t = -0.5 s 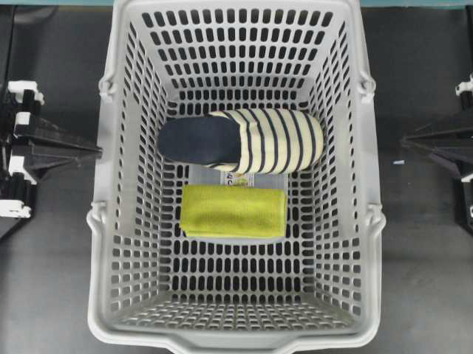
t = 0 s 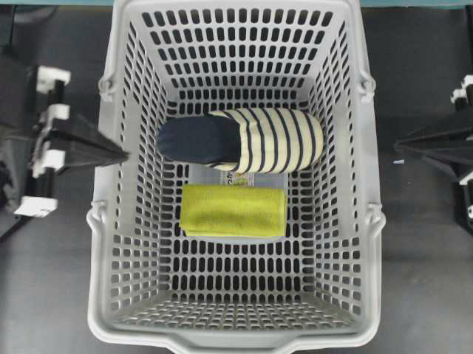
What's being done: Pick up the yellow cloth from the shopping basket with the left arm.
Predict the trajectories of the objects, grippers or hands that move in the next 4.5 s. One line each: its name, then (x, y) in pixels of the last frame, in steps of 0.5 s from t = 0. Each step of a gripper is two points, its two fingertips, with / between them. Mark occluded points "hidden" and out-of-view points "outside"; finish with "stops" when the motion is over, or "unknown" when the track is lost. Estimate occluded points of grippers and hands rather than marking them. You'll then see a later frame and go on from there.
yellow cloth: (234, 211) (234, 211) (234, 211) (234, 214) (235, 224) (234, 226) (233, 207) (238, 188) (241, 178) (243, 169)
left gripper: (129, 154)/(129, 158) (167, 158)/(165, 183) (204, 161)/(202, 208) (229, 175)/(225, 225) (231, 204)/(229, 231) (231, 219)/(231, 230) (231, 198)/(230, 209) (234, 179)/(233, 191) (236, 169)/(235, 180) (238, 160)/(236, 172)
right gripper: (395, 142)/(395, 148) (397, 131)/(399, 152) (400, 120)/(403, 157) (401, 113)/(406, 160) (402, 113)/(406, 160) (402, 114)/(406, 160) (403, 113)/(407, 160) (405, 113)/(409, 159) stops

